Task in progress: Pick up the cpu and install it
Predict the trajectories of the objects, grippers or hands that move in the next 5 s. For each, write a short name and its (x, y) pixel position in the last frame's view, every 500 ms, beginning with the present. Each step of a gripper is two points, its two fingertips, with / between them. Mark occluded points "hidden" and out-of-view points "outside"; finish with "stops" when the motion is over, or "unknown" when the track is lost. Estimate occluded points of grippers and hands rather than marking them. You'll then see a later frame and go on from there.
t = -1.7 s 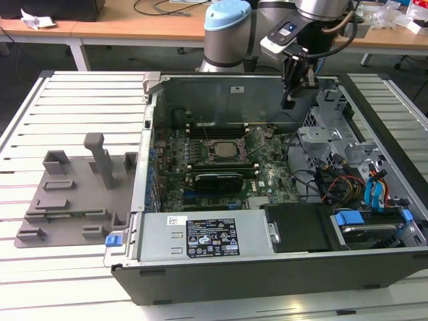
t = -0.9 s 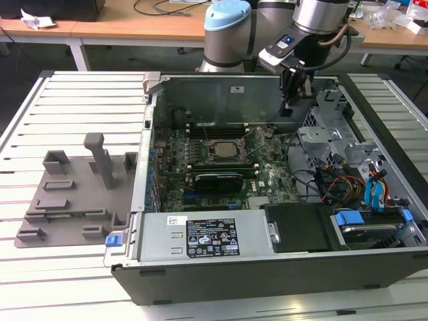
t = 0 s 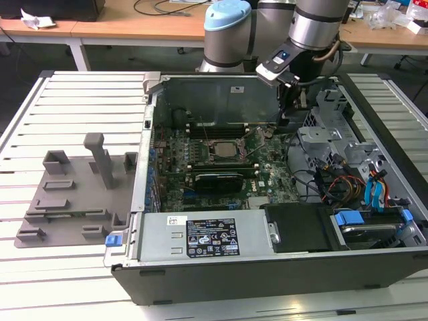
metal CPU socket load plate: (254, 141) (254, 141) (254, 141) (251, 141) (248, 141) (246, 141) (243, 140) (239, 140) (229, 147) (225, 149) (225, 149)
gripper: (280, 129)/(280, 128) (279, 132)/(279, 132) (273, 136)/(273, 136) (269, 140)/(269, 140) (264, 140)/(264, 140) (258, 140)/(258, 140) (253, 141)/(252, 140) (249, 141)/(249, 141) (244, 141)/(244, 141) (240, 141)/(239, 141) (234, 142)/(234, 142)

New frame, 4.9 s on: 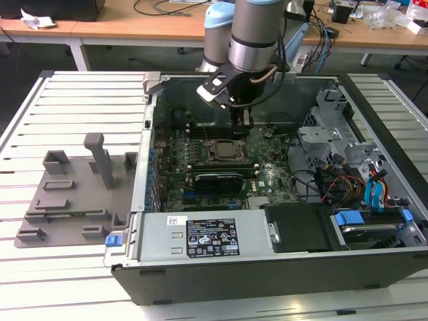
gripper: (235, 142)/(235, 142) (232, 143)/(231, 142) (229, 143)/(229, 143) (227, 144)/(227, 143) (223, 146)/(223, 146) (219, 151)/(219, 150) (218, 152)/(218, 152) (223, 151)/(223, 151) (227, 150)/(227, 150) stops

